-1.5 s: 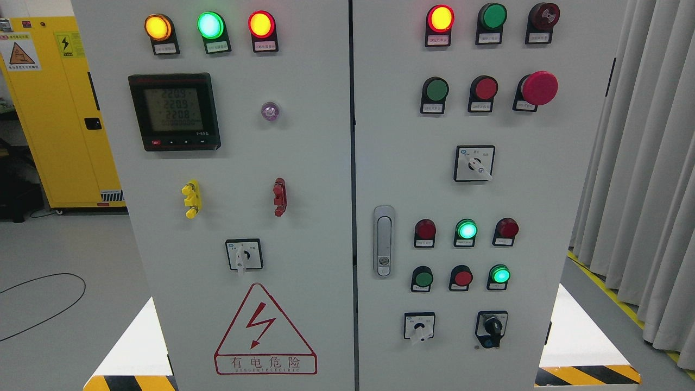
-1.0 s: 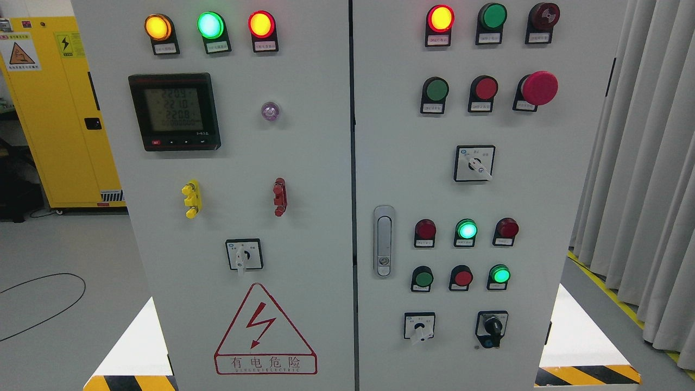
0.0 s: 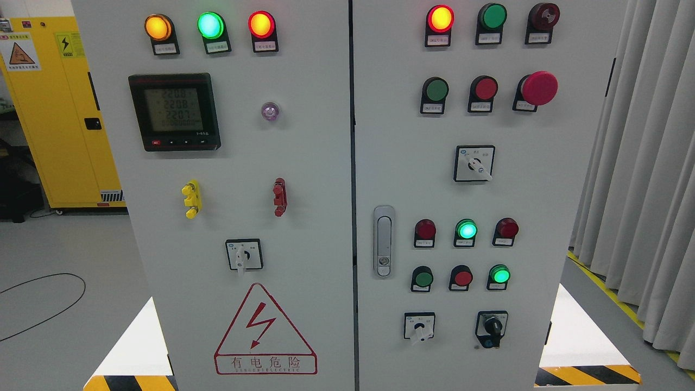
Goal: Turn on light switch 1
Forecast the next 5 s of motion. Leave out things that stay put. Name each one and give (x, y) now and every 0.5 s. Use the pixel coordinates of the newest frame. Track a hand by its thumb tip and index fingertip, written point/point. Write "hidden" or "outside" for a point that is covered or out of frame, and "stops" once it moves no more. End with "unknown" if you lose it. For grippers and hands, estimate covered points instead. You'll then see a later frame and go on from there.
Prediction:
grey robot hand: outside outside outside outside outside (242, 363)/(230, 368) (242, 340)/(230, 347) (244, 313)/(232, 322) (247, 296)/(234, 305) (250, 279)/(237, 287) (248, 271)/(235, 280)

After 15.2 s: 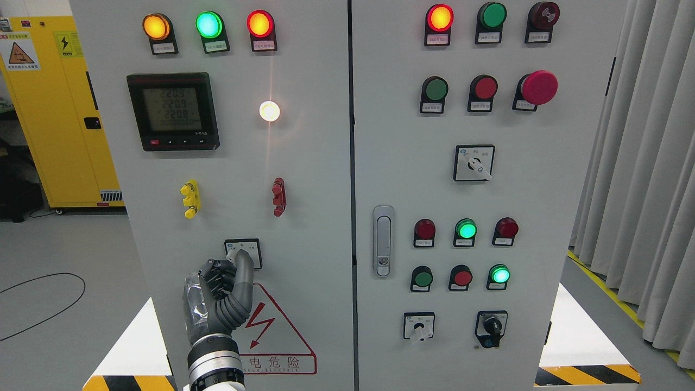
grey robot hand: (242, 252)/(232, 267) (243, 252)/(233, 268) (244, 252)/(234, 268) (246, 253)/(236, 269) (249, 253)/(238, 270) (236, 298)/(225, 309) (224, 343)/(211, 348) (216, 370)/(203, 373) outside outside outside

